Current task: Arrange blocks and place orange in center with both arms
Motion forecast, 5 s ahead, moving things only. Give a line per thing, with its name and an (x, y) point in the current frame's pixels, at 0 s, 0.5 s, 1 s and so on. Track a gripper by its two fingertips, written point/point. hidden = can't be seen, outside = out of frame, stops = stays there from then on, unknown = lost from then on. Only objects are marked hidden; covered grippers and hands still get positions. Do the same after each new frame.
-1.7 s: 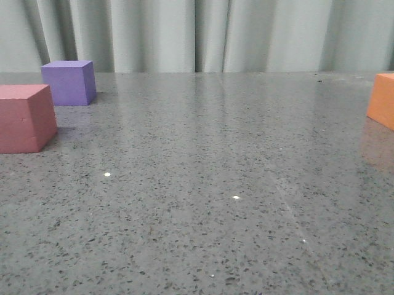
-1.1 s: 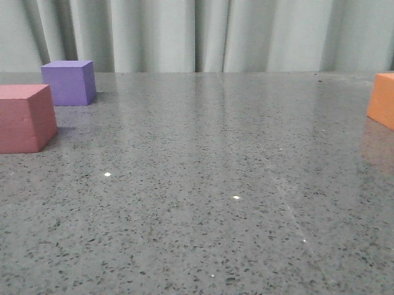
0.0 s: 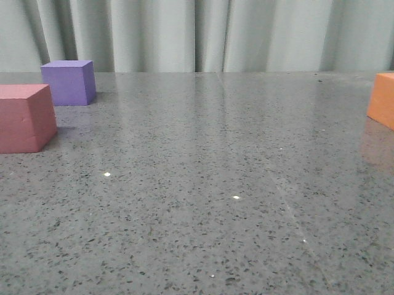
orange foam block: (387, 101) (387, 101) (387, 101) (387, 101) (387, 101) (387, 101) (385, 100) (332, 58) (262, 50) (203, 85) (199, 92)
robot's right gripper: outside outside outside outside outside (388, 63)/outside (385, 93)/outside (335, 43)/(371, 47) (216, 36)/(250, 42) (187, 73)/(222, 76) (183, 83)/(219, 86)

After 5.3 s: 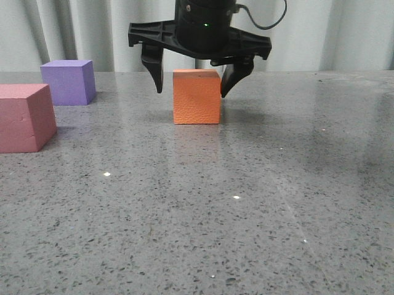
robot's right gripper: (173, 83)/(219, 87) outside outside outside outside outside outside outside outside stops

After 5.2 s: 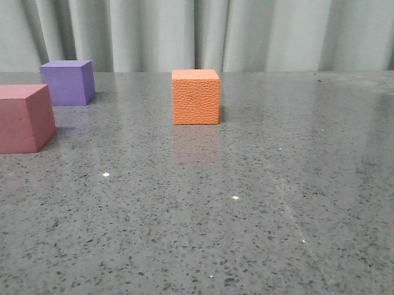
robot's left gripper: outside outside outside outside outside outside (170, 32)/(220, 34) (169, 38)/(220, 38) (170, 68)/(219, 68) (170, 79)/(218, 80) (180, 86)/(208, 87)

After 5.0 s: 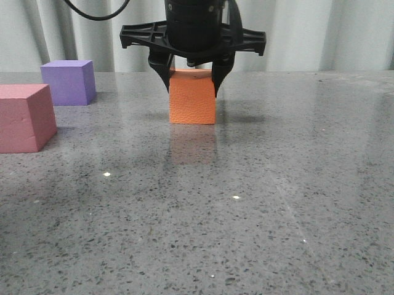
orange foam block: (193, 96) (152, 49) (80, 41) (24, 38) (35, 57) (45, 78) (48, 91) (50, 94) (51, 95) stops
robot's left gripper: (180, 86)/(208, 87) (146, 39)/(173, 45) outside (4, 24)/(35, 27) (26, 43)/(55, 45) (39, 75)/(66, 77) (37, 79)/(63, 81) (43, 87)/(69, 89) (43, 88)/(77, 92) (35, 79)/(76, 82) outside

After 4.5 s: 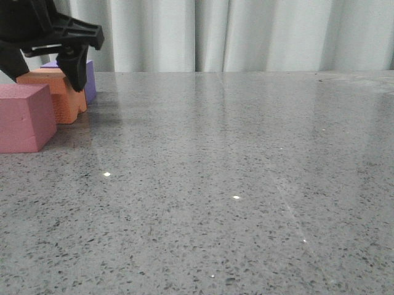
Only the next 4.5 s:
robot's left gripper: (35, 79)/(76, 82) outside outside outside outside outside outside outside outside unknown

